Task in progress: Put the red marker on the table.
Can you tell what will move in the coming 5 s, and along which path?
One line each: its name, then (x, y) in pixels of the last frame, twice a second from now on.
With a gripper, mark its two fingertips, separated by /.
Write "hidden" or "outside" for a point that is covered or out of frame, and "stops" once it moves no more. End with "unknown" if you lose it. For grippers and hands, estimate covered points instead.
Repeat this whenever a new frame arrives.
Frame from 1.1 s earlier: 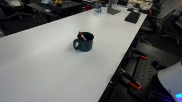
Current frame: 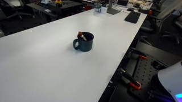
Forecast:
gripper: outside outside outside outside outside (73, 2)/(67, 9) (80, 10)/(75, 17) (82, 18)/(77, 24) (81, 24)/(77, 30) (82, 26)/(78, 33) (83, 29)/(79, 35)

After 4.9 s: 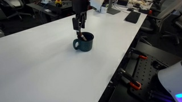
red marker: (84, 39) (84, 39) (85, 39) (86, 38) (86, 38) (87, 38) (83, 32) (78, 26) (74, 21) (76, 24) (79, 29)
gripper: (83, 28)/(79, 34) (84, 31)/(80, 37) (83, 33)/(81, 38) (84, 32)/(81, 37) (84, 32)/(82, 36) (83, 34)/(83, 35) (81, 30)/(80, 31) (72, 13)/(70, 14) (72, 12)/(69, 12) (77, 19)/(74, 19) (81, 27)/(78, 26)

